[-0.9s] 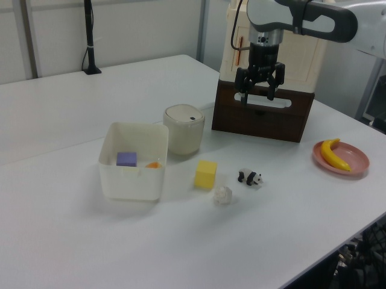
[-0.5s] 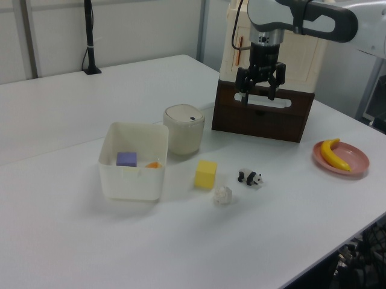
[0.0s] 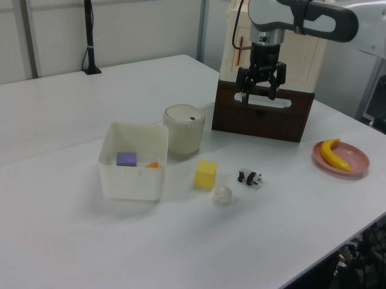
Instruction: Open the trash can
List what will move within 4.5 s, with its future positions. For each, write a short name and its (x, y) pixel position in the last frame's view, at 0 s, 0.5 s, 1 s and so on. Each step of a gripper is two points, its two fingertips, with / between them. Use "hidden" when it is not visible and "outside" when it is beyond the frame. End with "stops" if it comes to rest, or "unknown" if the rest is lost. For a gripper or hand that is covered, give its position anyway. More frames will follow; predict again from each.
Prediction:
gripper: (271, 99)/(246, 104) (269, 108)/(245, 114) (265, 118)/(243, 125) (263, 135)/(244, 143) (262, 141)/(243, 150) (237, 114)/(224, 118) (202, 103)/(202, 103) (185, 115)/(184, 115) (189, 104)/(189, 104) (225, 100)/(218, 103)

